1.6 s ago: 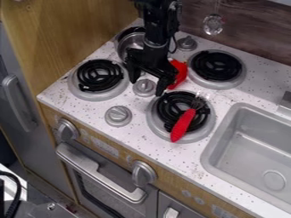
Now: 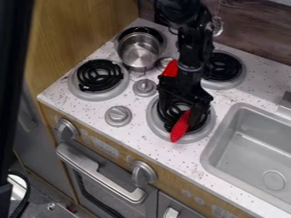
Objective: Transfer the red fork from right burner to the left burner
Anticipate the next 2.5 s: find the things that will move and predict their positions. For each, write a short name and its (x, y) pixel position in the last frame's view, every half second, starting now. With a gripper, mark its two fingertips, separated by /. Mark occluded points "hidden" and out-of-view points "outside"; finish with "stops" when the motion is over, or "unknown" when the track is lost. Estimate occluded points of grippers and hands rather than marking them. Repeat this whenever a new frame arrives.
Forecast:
red-handled fork: (188, 117) (186, 121) (165, 103) (135, 77) (112, 67) (105, 64)
small steel pot: (139, 51) (139, 51) (138, 51) (137, 51) (131, 46) (128, 43)
black robot gripper: (164, 112)/(191, 126) (176, 119)/(193, 126) (159, 100)/(172, 105) (130, 75)/(141, 78) (108, 66)/(119, 70) (100, 63)/(112, 67)

